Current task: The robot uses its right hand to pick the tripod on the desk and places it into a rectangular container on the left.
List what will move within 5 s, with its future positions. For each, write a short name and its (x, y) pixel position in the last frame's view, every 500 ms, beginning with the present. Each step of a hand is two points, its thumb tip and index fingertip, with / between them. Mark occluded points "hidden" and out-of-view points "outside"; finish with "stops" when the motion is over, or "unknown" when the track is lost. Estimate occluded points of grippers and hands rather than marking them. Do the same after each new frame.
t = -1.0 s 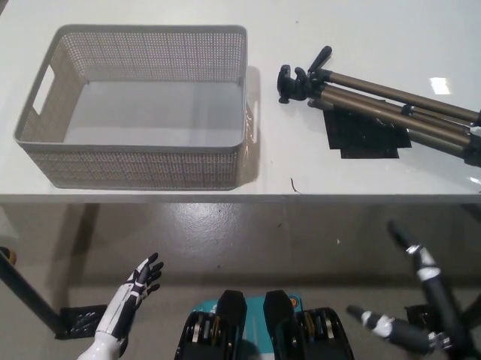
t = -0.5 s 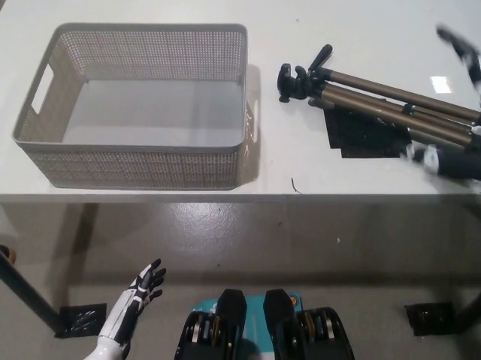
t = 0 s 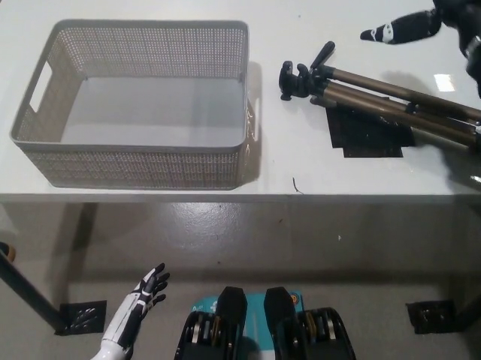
bronze and black folded tripod: (401, 110) (401, 110) (401, 110) (405, 118) (411, 118) (423, 40) hidden (213, 47) (242, 64) (200, 67) (174, 73)
left robot hand: (154, 276)/(163, 264) (152, 280)/(161, 268) (152, 282)/(163, 267) (151, 281)/(163, 265) (150, 282)/(162, 265) (150, 283)/(163, 266) (152, 289)/(164, 273) (153, 293)/(167, 277) (156, 295)/(170, 277) (158, 294)/(172, 277) (164, 292)/(178, 274)
right robot hand: (362, 36)/(402, 0) (363, 85)/(377, 18) (362, 125)/(371, 69) (370, 136)/(376, 87) (377, 135)/(383, 88) (399, 64)/(406, 17) (353, 9)/(356, 0) (243, 49)/(224, 20) (219, 93)/(191, 58) (215, 71)/(185, 0) outside

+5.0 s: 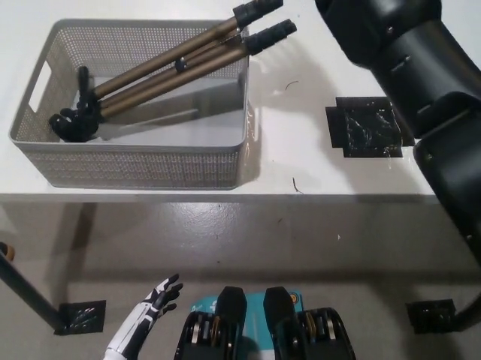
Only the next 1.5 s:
left robot hand: (164, 292)/(178, 274) (164, 292)/(177, 276) (164, 286)/(177, 269) (162, 256)/(176, 238)
right robot hand: outside outside (333, 244)/(370, 173) (336, 309)/(385, 250)

